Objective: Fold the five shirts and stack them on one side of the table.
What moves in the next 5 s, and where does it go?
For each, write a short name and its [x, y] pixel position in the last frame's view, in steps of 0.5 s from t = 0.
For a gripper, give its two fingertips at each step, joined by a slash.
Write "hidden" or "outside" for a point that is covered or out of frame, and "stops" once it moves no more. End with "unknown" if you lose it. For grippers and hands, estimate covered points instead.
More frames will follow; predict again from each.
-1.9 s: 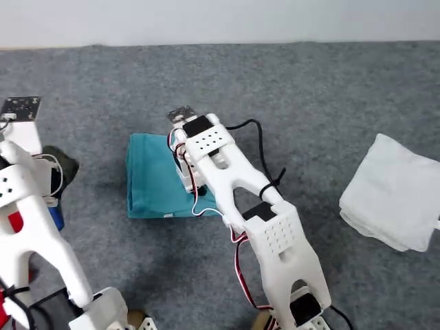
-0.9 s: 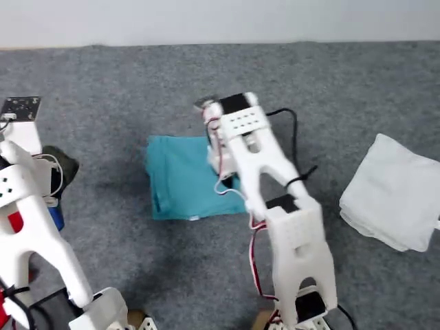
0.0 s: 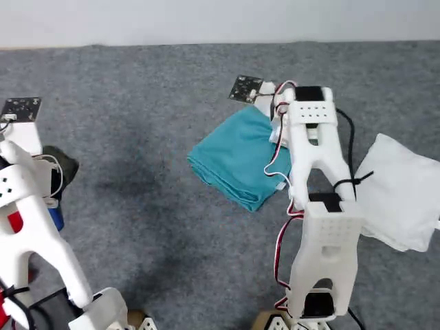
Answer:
teal shirt: [250, 157] [254, 155] [254, 155] [254, 155] [254, 155] [259, 157] [264, 160] [276, 163] [316, 167] [356, 171] [382, 174]
right gripper: [287, 151]/[290, 145] [291, 145]/[300, 138] [281, 145]/[293, 141] [267, 146]/[281, 148] [253, 147]/[270, 154] [256, 145]/[270, 151] [263, 142]/[274, 145] [278, 141]/[286, 142] [325, 146]/[333, 148] [373, 151]/[380, 154] [403, 157]/[410, 162]

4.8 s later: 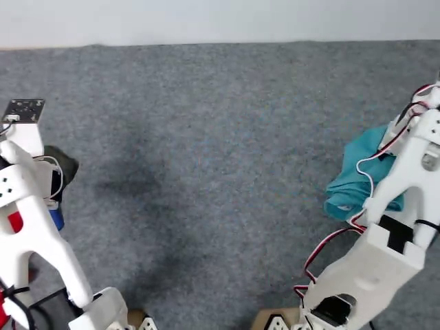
teal shirt: [379, 173] [387, 176] [391, 179] [391, 183] stops
left gripper: [46, 191]/[34, 192] [46, 192]/[34, 192] [50, 191]/[38, 191] [56, 189]/[44, 188] [56, 189]/[44, 188] [56, 189]/[44, 188] [56, 189]/[44, 188] [56, 189]/[44, 188] [56, 189]/[44, 188] [49, 191]/[36, 190] [43, 192]/[27, 192]
right gripper: [401, 153]/[408, 157] [405, 164]/[412, 168] [407, 171]/[416, 176] [411, 171]/[423, 178] [362, 186]/[375, 192] [347, 192]/[362, 197] [394, 204]/[406, 211] [414, 204]/[421, 212] [435, 203]/[437, 213] [423, 178]/[430, 187] [396, 158]/[410, 165]

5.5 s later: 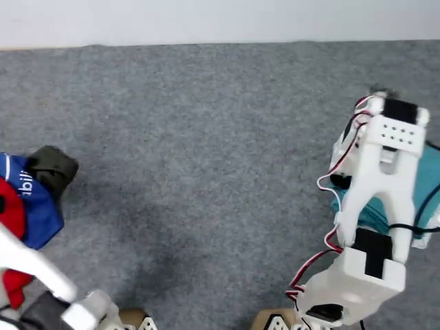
red shirt: [5, 242] [4, 240] [13, 231] [61, 189] [108, 147] [145, 166] [144, 177] stops
left gripper: outside outside outside outside [86, 93]/[78, 92] [110, 128]/[96, 124] [82, 137]/[62, 138] [101, 161]/[79, 152] [103, 171]/[83, 159] [96, 175]/[79, 163] [92, 178]/[76, 166]
right gripper: [340, 184]/[356, 188] [330, 193]/[345, 196] [322, 201]/[337, 204] [322, 201]/[337, 204] [322, 201]/[337, 204] [322, 201]/[337, 204] [297, 188]/[313, 188] [275, 174]/[291, 172] [270, 176]/[286, 173] [268, 181]/[284, 178] [268, 182]/[284, 179]

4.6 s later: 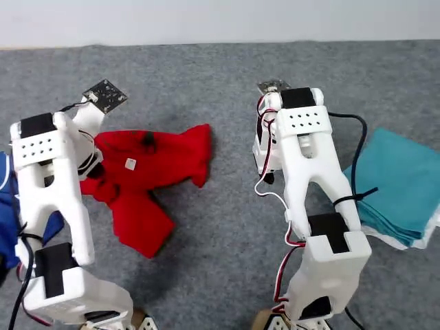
red shirt: [144, 177] [143, 177] [144, 178] [146, 179] [134, 181] [121, 183] [115, 184] [119, 178] [131, 156] [152, 135] [179, 160]
left gripper: [94, 175]/[78, 164] [92, 179]/[76, 167] [96, 184]/[83, 174] [110, 190]/[104, 188] [72, 195]/[67, 191] [33, 199]/[29, 195] [19, 201]/[15, 196] [14, 192]/[10, 187] [3, 136]/[0, 132] [3, 73]/[0, 70] outside
right gripper: [268, 182]/[284, 179] [268, 182]/[284, 179] [268, 182]/[284, 179] [268, 182]/[284, 179] [232, 175]/[247, 169] [195, 168]/[210, 159] [179, 161]/[189, 153] [184, 139]/[191, 135] [209, 86]/[217, 83] [268, 43]/[282, 38] [349, 80]/[372, 73]

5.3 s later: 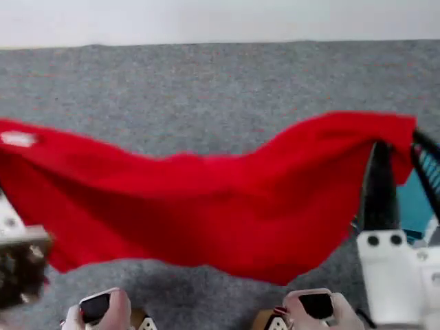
red shirt: [199, 198] [213, 232] [205, 214] [197, 196] [198, 173] [202, 157] [206, 163] [210, 179] [213, 188] [215, 192] [216, 194]
left gripper: [0, 165]/[0, 165] [33, 192]/[25, 192] [51, 156]/[43, 156] [69, 119]/[61, 119] [81, 90]/[74, 89] [95, 73]/[88, 71] [107, 94]/[100, 91] [115, 148]/[109, 145] [115, 177]/[110, 174] [113, 204]/[108, 200] [116, 221]/[109, 216]
right gripper: [384, 141]/[410, 133] [329, 163]/[347, 156] [303, 129]/[317, 123] [277, 95]/[287, 90] [273, 69]/[282, 65] [276, 55]/[285, 52] [283, 74]/[291, 71] [291, 118]/[300, 115] [295, 158]/[303, 155] [299, 193]/[307, 190] [300, 218]/[310, 213]

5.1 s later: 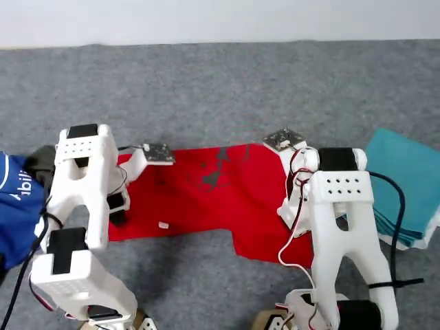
red shirt: [217, 195] [217, 195] [217, 195] [217, 194] [217, 193] [217, 193] [217, 193] [217, 193] [214, 191] [210, 188] [208, 186]
left gripper: [117, 224]/[110, 219] [112, 194]/[102, 179] [122, 188]/[112, 176] [135, 184]/[124, 174] [156, 180]/[142, 172] [186, 195]/[173, 187] [221, 222]/[213, 215] [256, 250]/[252, 242] [265, 243]/[264, 235] [259, 212]/[256, 206] [248, 193]/[243, 188]
right gripper: [300, 222]/[310, 217] [302, 182]/[320, 173] [293, 167]/[307, 160] [293, 150]/[307, 144] [296, 137]/[312, 131] [325, 144]/[339, 141] [370, 163]/[381, 165] [415, 183]/[423, 190] [432, 192]/[439, 201] [429, 195]/[439, 204] [428, 196]/[439, 205]

